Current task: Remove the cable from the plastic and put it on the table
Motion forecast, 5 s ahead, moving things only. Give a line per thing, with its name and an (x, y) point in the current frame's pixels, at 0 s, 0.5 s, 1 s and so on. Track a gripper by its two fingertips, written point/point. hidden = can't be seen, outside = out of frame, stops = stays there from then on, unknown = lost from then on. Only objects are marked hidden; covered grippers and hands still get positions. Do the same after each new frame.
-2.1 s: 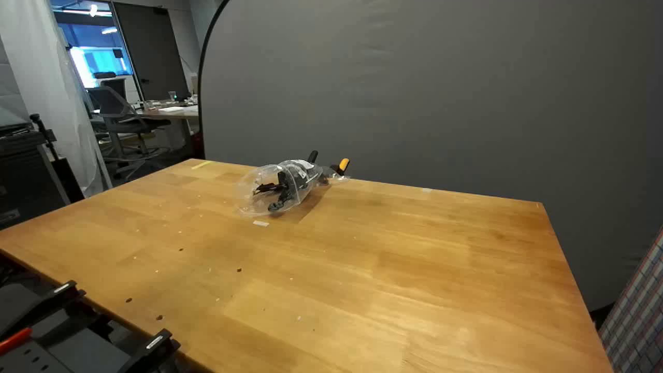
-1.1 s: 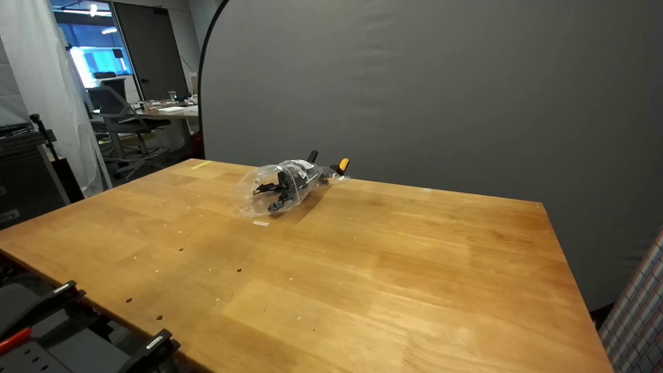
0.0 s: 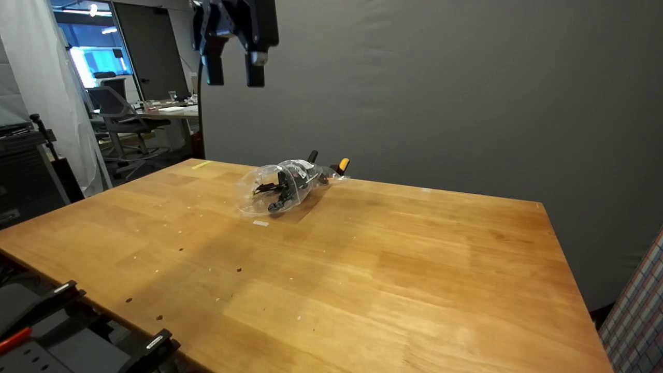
gripper: (256, 87)/(219, 86) (263, 152)/(229, 143) (261, 187)/(229, 176) (266, 193)/(234, 187) (278, 204)/(248, 198) (287, 189)/(260, 183) (283, 185)/(259, 179) (289, 201)/(265, 193) (296, 206)/(273, 197) (305, 195)/(284, 185) (299, 190)/(279, 179)

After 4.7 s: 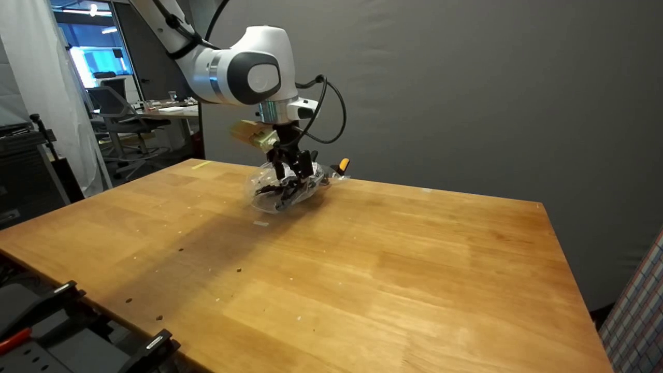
black cable bundle: (289, 191) (290, 192) (292, 192) (295, 192) (294, 190) (288, 188) (283, 182) (265, 174) (250, 138) (236, 110) (230, 115)
gripper: (303, 190)/(282, 179) (298, 194)/(278, 183) (303, 207)/(283, 194) (311, 192)/(300, 185) (303, 182)/(299, 179) (293, 182)/(289, 180) (288, 169)/(285, 166) (275, 138)/(271, 136) (264, 97)/(259, 96) (251, 58)/(246, 56) (240, 78)/(235, 75)

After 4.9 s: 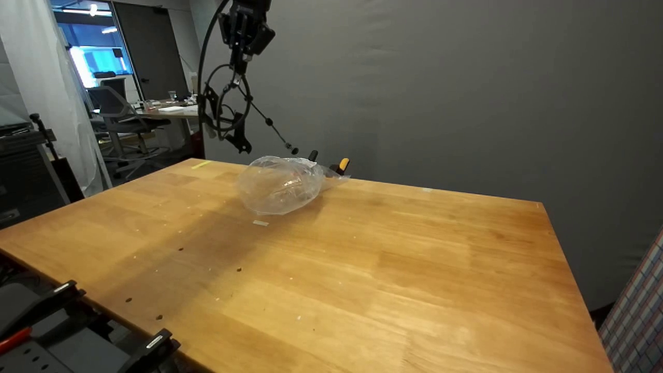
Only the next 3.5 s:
black cable bundle: (231, 113) (224, 128) (216, 142) (212, 167) (207, 193) (209, 221) (214, 225) (214, 225)
gripper: (242, 74)/(236, 72) (227, 92)/(222, 90) (224, 103)/(219, 101) (226, 133)/(221, 132) (214, 165)/(210, 165) (205, 187)/(197, 190) (215, 153)/(204, 170) (243, 101)/(233, 124)

